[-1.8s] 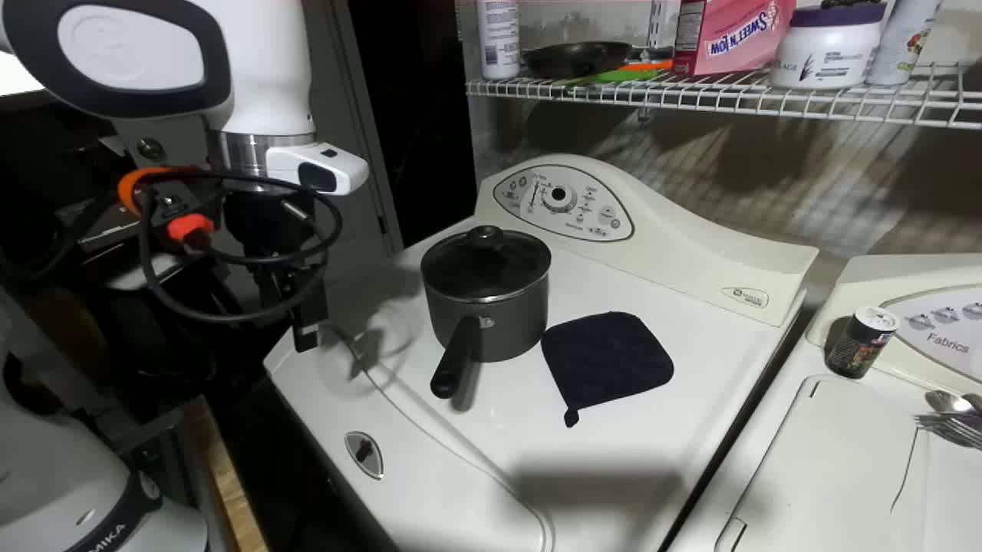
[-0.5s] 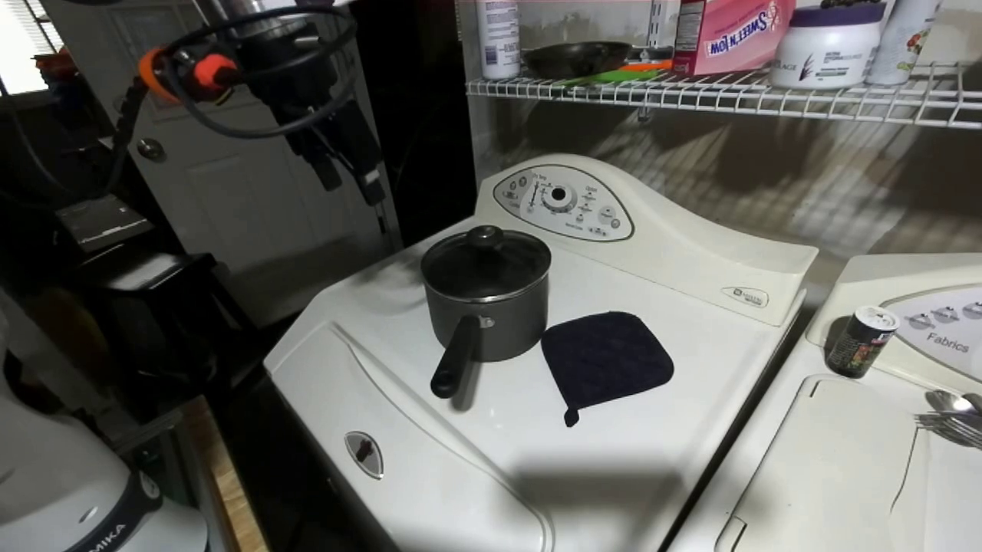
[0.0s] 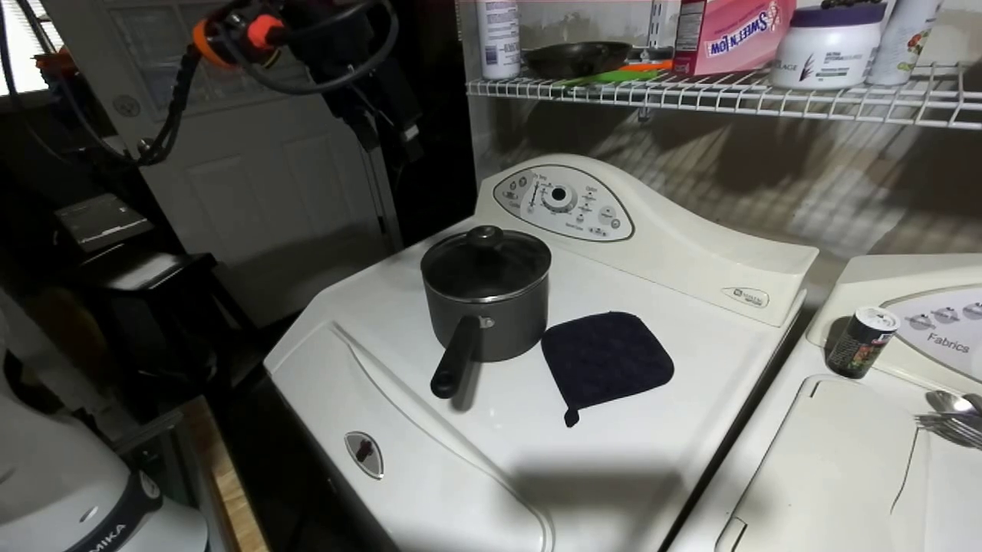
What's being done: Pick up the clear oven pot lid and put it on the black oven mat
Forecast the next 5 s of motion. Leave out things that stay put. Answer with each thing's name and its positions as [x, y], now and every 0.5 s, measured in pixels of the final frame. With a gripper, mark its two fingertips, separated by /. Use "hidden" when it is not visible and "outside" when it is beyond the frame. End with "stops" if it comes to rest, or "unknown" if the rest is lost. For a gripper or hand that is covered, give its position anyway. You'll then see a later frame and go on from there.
gripper: [417, 158]/[378, 149] [426, 156]/[387, 147] [435, 177]/[396, 165] [457, 173]/[416, 163] [482, 177]/[440, 167] [500, 199]/[458, 186] [503, 223]/[462, 207] [498, 242]/[456, 224] stops

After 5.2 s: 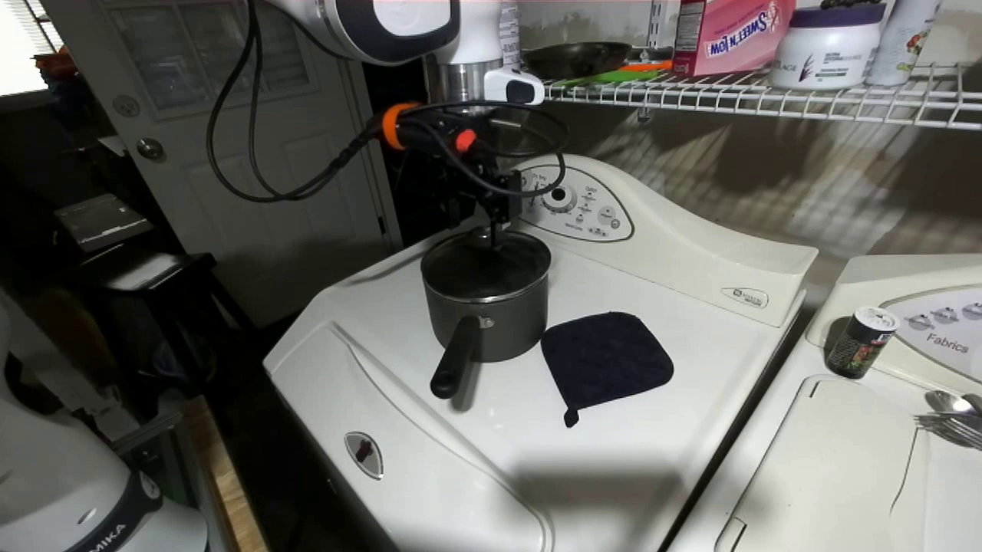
clear glass pot lid with black knob: [485, 261] [483, 262] [483, 262] [483, 262] [483, 262] [482, 262] [485, 259] [505, 233] [526, 206] [552, 191] [593, 219]
gripper: [498, 244]/[457, 228] [496, 244]/[468, 234] [496, 244]/[468, 234] [504, 244]/[459, 228] [504, 250]/[459, 233] [495, 256]/[466, 244] [494, 255]/[467, 244] [492, 242]/[464, 231] [502, 203]/[473, 194] [566, 172]/[534, 160] [618, 203]/[586, 187]

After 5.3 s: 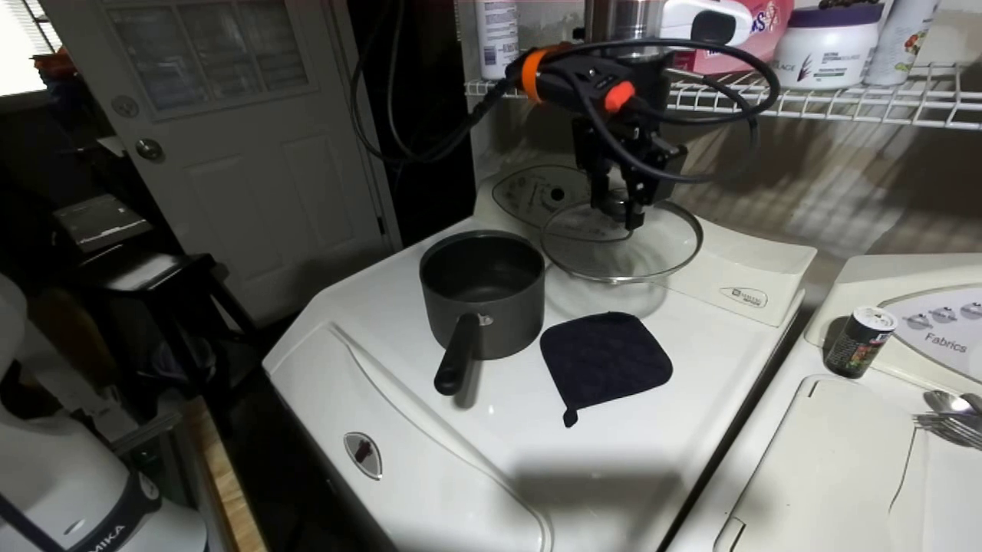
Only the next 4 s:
clear glass pot lid with black knob: [621, 238] [626, 275] [632, 312] [630, 332] [623, 343] [614, 352] stops
gripper: [634, 227]/[603, 208] [644, 275]/[614, 252] [645, 310]/[616, 284] [642, 328]/[615, 302] [638, 341]/[611, 315] [627, 351]/[602, 325] [629, 354]/[597, 320] [650, 317]/[606, 279] [653, 250]/[603, 214]

